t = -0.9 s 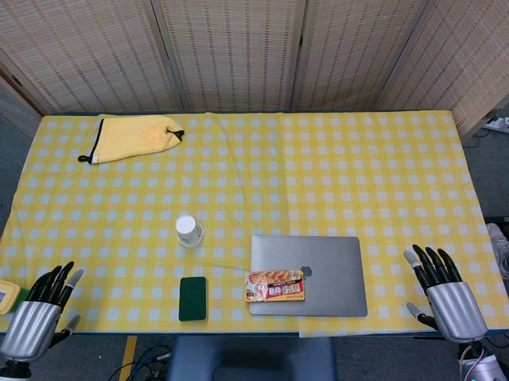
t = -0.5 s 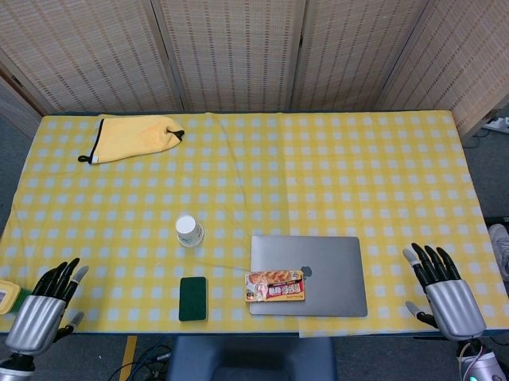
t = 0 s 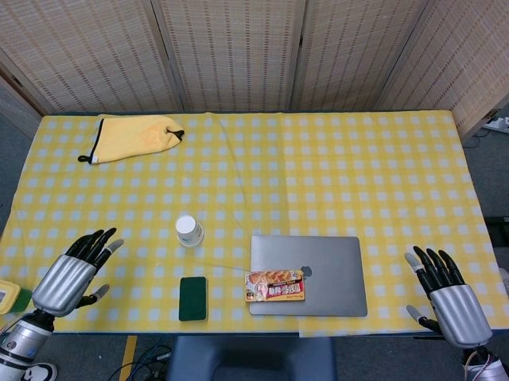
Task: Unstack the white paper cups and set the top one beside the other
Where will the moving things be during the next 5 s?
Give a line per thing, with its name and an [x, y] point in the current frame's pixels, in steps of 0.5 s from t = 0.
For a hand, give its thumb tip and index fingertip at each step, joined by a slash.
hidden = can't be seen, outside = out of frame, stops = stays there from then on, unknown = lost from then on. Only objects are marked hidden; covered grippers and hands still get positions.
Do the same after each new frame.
white paper cup: [189, 230] [189, 230] [189, 230] [189, 230] [189, 230] [189, 230] [189, 231] [190, 231] [190, 229] [189, 224] [174, 221]
left robot hand: [107, 286]/[122, 240] [143, 253]/[164, 212] [160, 248]/[178, 212] [169, 246]/[188, 211] [176, 244]/[196, 210] [178, 240]/[195, 211] [178, 239]/[192, 215] [180, 238]/[192, 216] [181, 237]/[193, 214] [178, 233]/[190, 209] [163, 231]/[174, 205]
right robot hand: [408, 306]/[406, 254] [413, 298]/[413, 244] [414, 299]/[414, 245] [417, 298]/[419, 244] [419, 297]/[423, 243] [422, 295]/[425, 240] [422, 294]/[426, 240] [422, 295]/[426, 241] [422, 297]/[427, 242] [423, 298]/[428, 243] [420, 299]/[424, 245]

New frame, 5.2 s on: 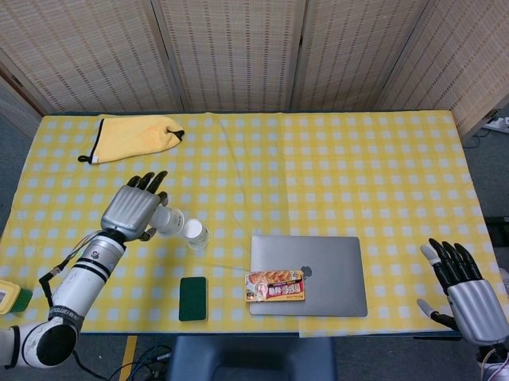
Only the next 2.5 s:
white paper cup: [165, 220] [143, 227] [145, 236] [148, 236] stops
left robot hand: [154, 230]/[165, 204] [131, 236]/[139, 211] [132, 243]/[141, 219] [136, 242]/[145, 219] [139, 243]/[153, 200] [114, 262]/[123, 211]
right robot hand: [418, 300]/[422, 246] [410, 302]/[410, 248] [410, 302]/[408, 248] [410, 299]/[410, 246] [412, 299]/[413, 246] [409, 306]/[408, 252]

